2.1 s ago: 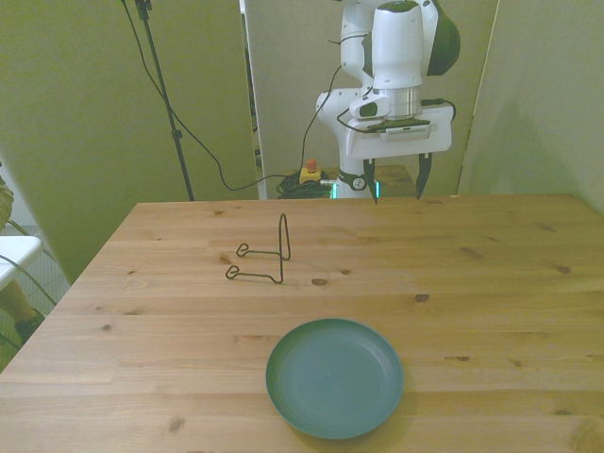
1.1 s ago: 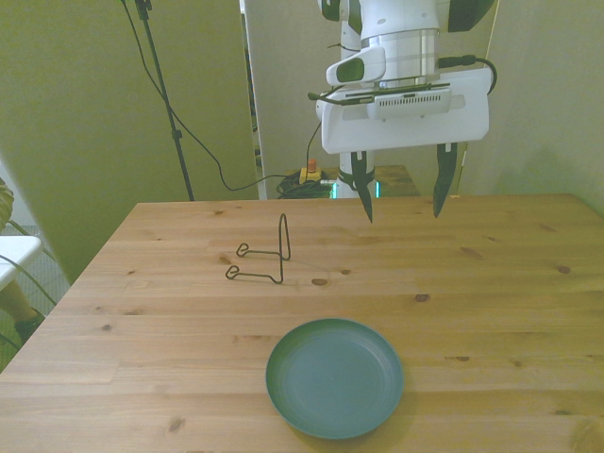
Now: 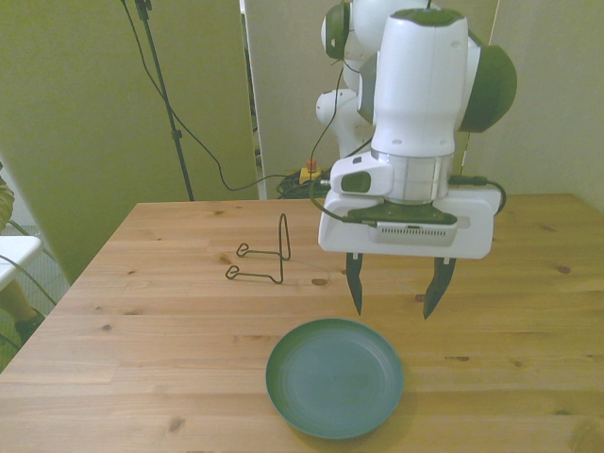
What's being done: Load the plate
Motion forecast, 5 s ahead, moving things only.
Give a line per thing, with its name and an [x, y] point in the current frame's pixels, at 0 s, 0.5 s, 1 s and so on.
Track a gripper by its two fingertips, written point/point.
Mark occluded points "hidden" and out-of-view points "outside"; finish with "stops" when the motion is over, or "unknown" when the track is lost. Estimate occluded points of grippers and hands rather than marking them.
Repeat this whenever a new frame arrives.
teal plate: [334, 378] [334, 378] [334, 378] [334, 378] [334, 378] [334, 378] [334, 378] [334, 378] [329, 375] [324, 370] [328, 357]
robot gripper: [360, 315]/[426, 319] [353, 338]/[415, 343] [356, 349]/[417, 355] [369, 361]/[428, 367] [372, 373]/[433, 379] [370, 378]/[430, 387] [369, 376]/[429, 389] [373, 376]/[414, 387] [378, 378]/[401, 382] [383, 378]/[391, 377] [389, 357]/[394, 357]

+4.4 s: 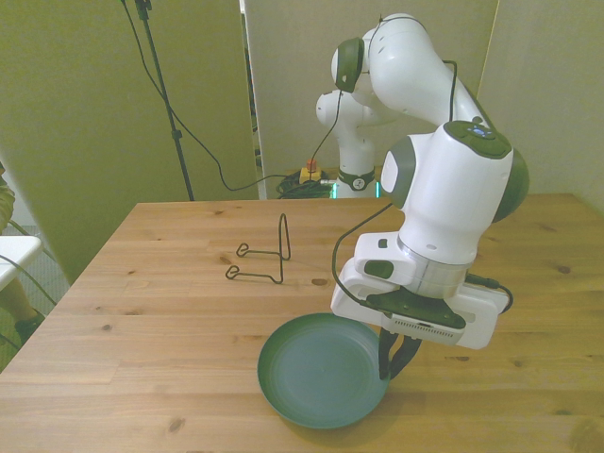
teal plate: [324, 371] [324, 364] [347, 326] [329, 272] [311, 219] [298, 192] [284, 196] [267, 201] [259, 208] stops
robot gripper: [382, 379]/[391, 378] [386, 371]/[391, 370] [403, 304]/[408, 305] [376, 237]/[382, 239] [350, 171]/[356, 173] [329, 139]/[336, 140] [311, 142]/[318, 144] [288, 147]/[294, 149] [276, 156]/[282, 157] stops

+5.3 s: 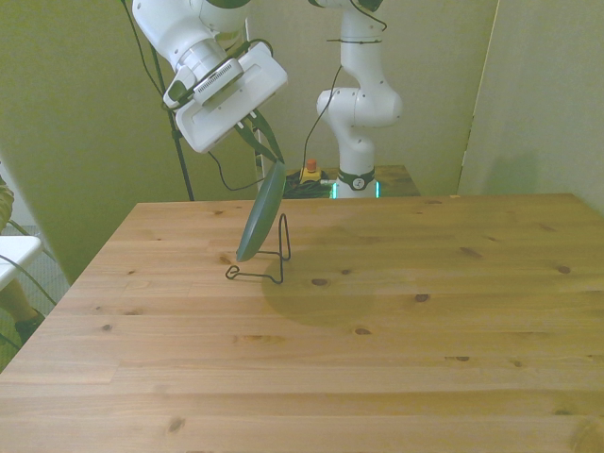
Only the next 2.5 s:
teal plate: [262, 211] [262, 216] [262, 221] [261, 225] stops
robot gripper: [277, 162]/[284, 163] [276, 168]/[283, 169] [275, 173]/[281, 174] [275, 178]/[281, 179] [276, 182]/[282, 182] [273, 188]/[286, 177]

